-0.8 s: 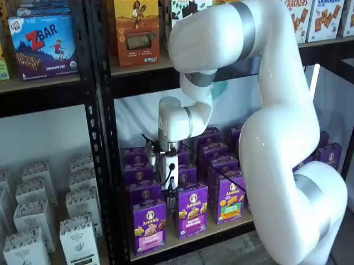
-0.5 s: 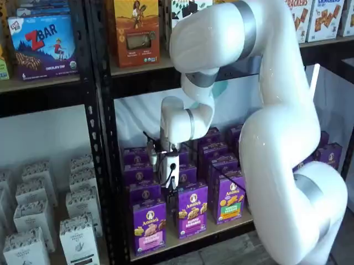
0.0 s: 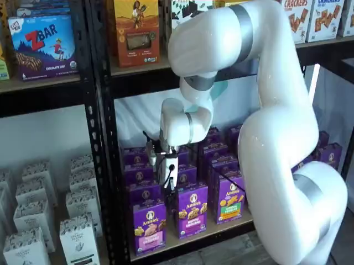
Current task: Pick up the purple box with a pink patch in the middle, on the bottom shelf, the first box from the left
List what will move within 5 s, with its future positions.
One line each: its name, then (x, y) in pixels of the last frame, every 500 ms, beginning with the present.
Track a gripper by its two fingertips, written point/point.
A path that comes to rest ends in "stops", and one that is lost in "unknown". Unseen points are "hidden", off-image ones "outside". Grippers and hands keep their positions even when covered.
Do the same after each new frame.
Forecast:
white gripper with black fingers: (170, 206)/(166, 197) (167, 208)/(163, 198) (164, 210)/(161, 200) (162, 214)/(159, 204) (160, 219)/(157, 209) (159, 223)/(156, 212) (159, 224)/(156, 214) (159, 224)/(156, 214) (159, 224)/(156, 215) stops

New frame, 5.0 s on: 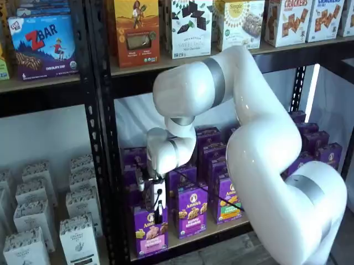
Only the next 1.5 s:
purple box with pink patch: (151, 230) (157, 230) (166, 227) (180, 216)
white gripper with black fingers: (158, 224)/(156, 218) (164, 222)/(162, 216) (174, 219)/(171, 213) (187, 208)/(184, 202)

